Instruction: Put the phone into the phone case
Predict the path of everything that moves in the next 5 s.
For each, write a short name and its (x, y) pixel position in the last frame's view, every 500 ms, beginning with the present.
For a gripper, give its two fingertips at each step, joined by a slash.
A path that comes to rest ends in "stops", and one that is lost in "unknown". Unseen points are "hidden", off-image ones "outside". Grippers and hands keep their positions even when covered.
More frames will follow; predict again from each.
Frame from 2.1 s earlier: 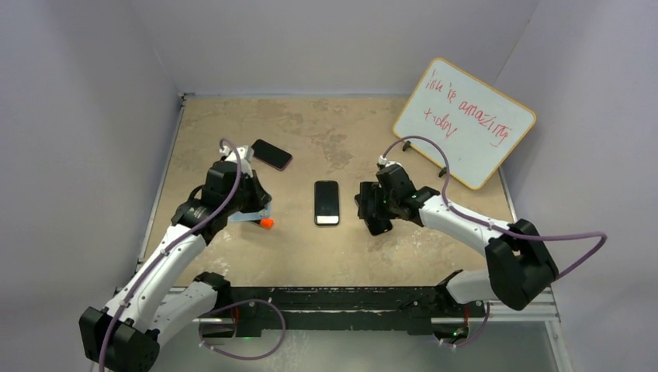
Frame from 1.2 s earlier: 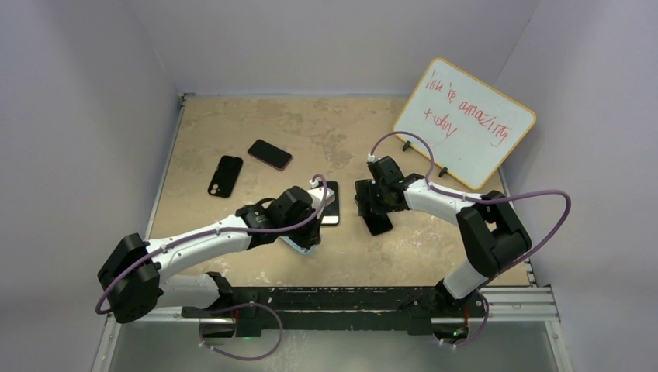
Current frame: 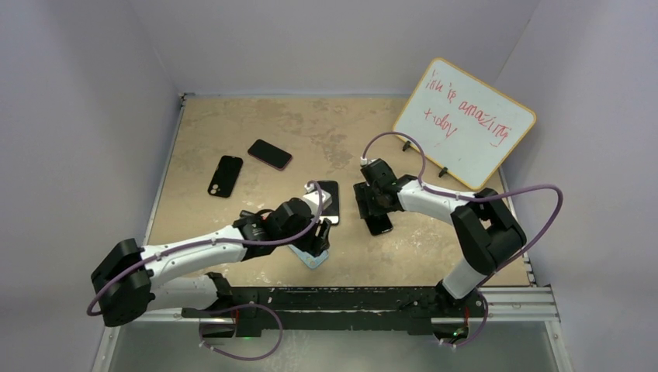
black phone: (374, 211) (369, 217) (363, 225) (354, 231) (335, 236) (323, 238) (310, 240) (303, 243) (306, 243) (309, 243) (313, 243)
robot's left gripper: (313, 234)/(328, 244) (282, 230)/(299, 231) (283, 239)/(296, 239) (292, 235)/(306, 235) (264, 196)/(294, 197) (235, 196)/(269, 194) (227, 196)/(262, 193) stops
robot's right gripper: (364, 214)/(384, 209) (359, 219)/(379, 215) (352, 228)/(371, 224) (344, 231)/(364, 228) (318, 232)/(337, 230) (291, 235)/(310, 232) (294, 241)/(314, 238) (293, 243)/(314, 238) (294, 243)/(315, 237) (298, 243)/(318, 237) (301, 242)/(322, 236)

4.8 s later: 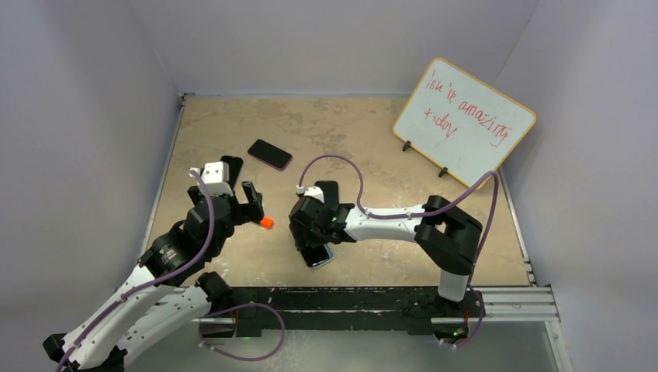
robot's left gripper: (225, 196)/(260, 194) (226, 196)/(261, 194) (247, 203)/(278, 204) (282, 227)/(302, 228) (298, 251)/(309, 250) (300, 256)/(306, 255) (300, 257)/(306, 256) (285, 235)/(301, 233) (280, 237)/(289, 235) (280, 242)/(287, 240) (287, 243)/(290, 242)
robot's right gripper: (300, 242)/(320, 236) (302, 243)/(323, 235) (303, 240)/(330, 230) (320, 241)/(343, 234) (320, 249)/(332, 245) (319, 252)/(326, 251) (319, 254)/(325, 253) (317, 254)/(325, 253) (315, 245)/(323, 245) (308, 244)/(316, 244) (306, 243)/(314, 244)

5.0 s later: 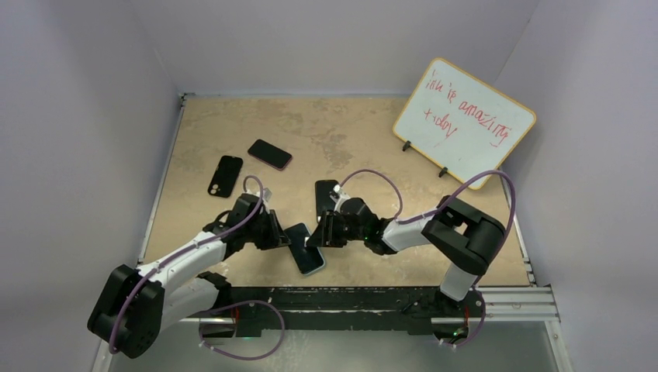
light blue phone case: (305, 249) (307, 252) (309, 256) (317, 235) (322, 221) (319, 222) (318, 223) (319, 223) (316, 218) (310, 204) (308, 200)
black phone: (305, 249) (307, 252) (308, 256) (316, 236) (321, 222) (319, 223) (318, 224) (319, 223) (316, 218) (310, 204) (308, 200)
robot's left gripper: (287, 243)/(291, 242) (289, 245)/(292, 244) (293, 251)/(297, 250) (282, 200)/(300, 201) (294, 191)/(301, 200) (304, 205)/(303, 207) (303, 202)/(304, 205) (300, 200)/(300, 201) (297, 197)/(302, 201) (300, 214)/(303, 218) (300, 214)/(303, 217)
robot's right gripper: (306, 243)/(314, 244) (304, 244)/(310, 245) (306, 249)/(306, 249) (315, 219)/(315, 219) (320, 214)/(320, 214) (319, 214)/(319, 214) (316, 211)/(316, 210) (317, 214)/(317, 213) (313, 211)/(312, 211) (307, 189)/(306, 189) (305, 184)/(305, 184)

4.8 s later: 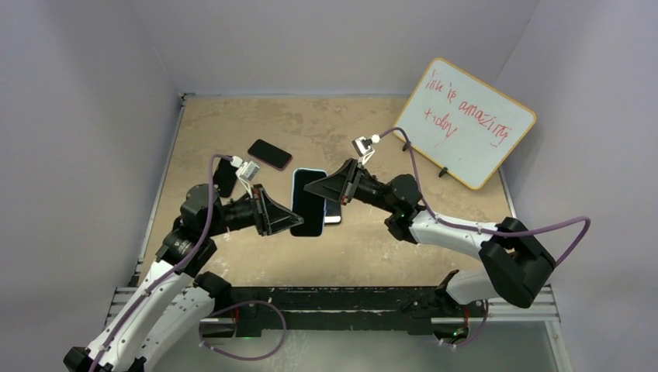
light blue phone case: (307, 202) (308, 195) (313, 197) (317, 200) (322, 202) (339, 201) (364, 203) (363, 202) (341, 211) (338, 215) (336, 218)
black phone: (307, 202) (308, 195) (313, 197) (317, 200) (322, 202) (338, 201) (363, 203) (363, 202) (341, 211) (338, 215) (336, 218)
robot's left gripper: (302, 216)/(303, 217) (295, 217)/(300, 221) (298, 219)/(300, 220) (295, 210)/(302, 212) (304, 209)/(306, 209) (283, 203)/(303, 210) (273, 204)/(294, 213) (272, 204)/(294, 211) (296, 201)/(312, 204) (304, 190)/(315, 200) (313, 192)/(317, 196)
robot's right gripper: (305, 185)/(305, 185) (307, 177)/(307, 177) (307, 181)/(307, 181) (315, 184)/(315, 184) (316, 188)/(316, 189) (335, 180)/(336, 180) (358, 193)/(359, 193) (357, 191)/(358, 191) (334, 197)/(335, 197) (329, 202)/(329, 202) (326, 205)/(325, 205)

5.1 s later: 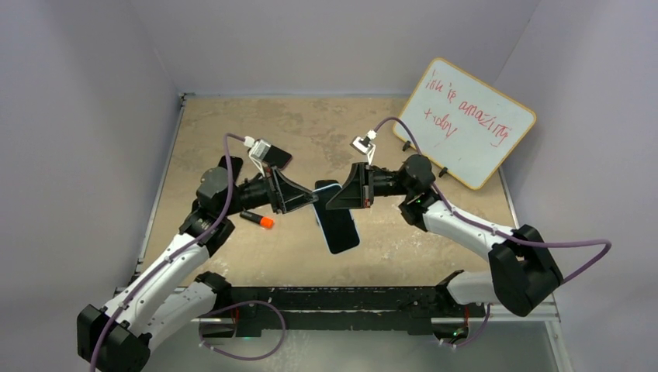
light blue phone case: (336, 219) (332, 219) (331, 198) (334, 191) (341, 191) (348, 190) (357, 196) (367, 203) (372, 207) stops
black phone: (336, 219) (332, 219) (331, 198) (334, 191) (341, 191) (348, 190) (357, 196) (367, 203) (372, 207) stops
robot's left gripper: (315, 192)/(317, 194) (313, 195)/(314, 196) (305, 199)/(314, 204) (314, 207)/(318, 208) (317, 209)/(318, 208) (307, 209)/(318, 208) (304, 206)/(320, 209) (291, 200)/(312, 207) (284, 202)/(306, 208) stops
robot's right gripper: (326, 205)/(325, 205) (323, 206)/(323, 205) (326, 182)/(326, 182) (332, 173)/(332, 174) (334, 175)/(335, 176) (341, 179)/(342, 180) (354, 177)/(355, 178) (362, 192)/(364, 193) (367, 192)/(376, 195) (383, 192)/(384, 192) (375, 217)/(375, 217)

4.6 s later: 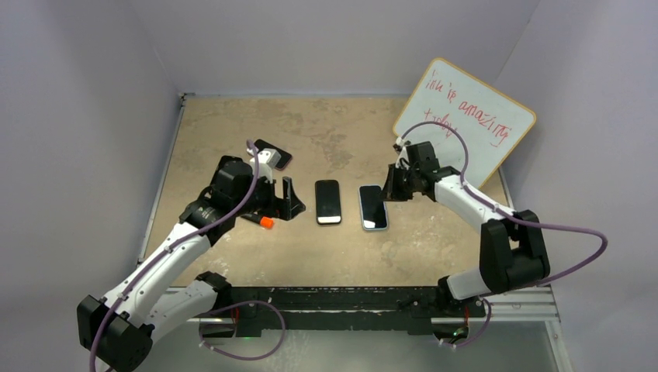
purple-edged phone: (269, 154) (269, 154) (269, 154) (269, 154) (269, 154) (269, 153) (269, 153) (271, 156) (275, 160) (278, 164) (280, 165)
robot's left gripper: (281, 200)/(304, 206) (278, 199)/(302, 205) (261, 193)/(288, 186) (253, 158)/(276, 142) (252, 164)/(272, 148) (252, 160)/(272, 143) (253, 157)/(271, 141) (253, 160)/(270, 146) (261, 169)/(279, 158) (266, 170)/(288, 157) (264, 170)/(284, 154)
robot's right gripper: (379, 198)/(379, 198) (373, 219)/(373, 219) (368, 203)/(380, 205) (360, 195)/(381, 195) (359, 192)/(380, 191) (360, 194)/(381, 192) (359, 194)/(380, 193) (359, 195)/(380, 195) (356, 198)/(375, 197) (349, 199)/(366, 200) (346, 197)/(364, 197)

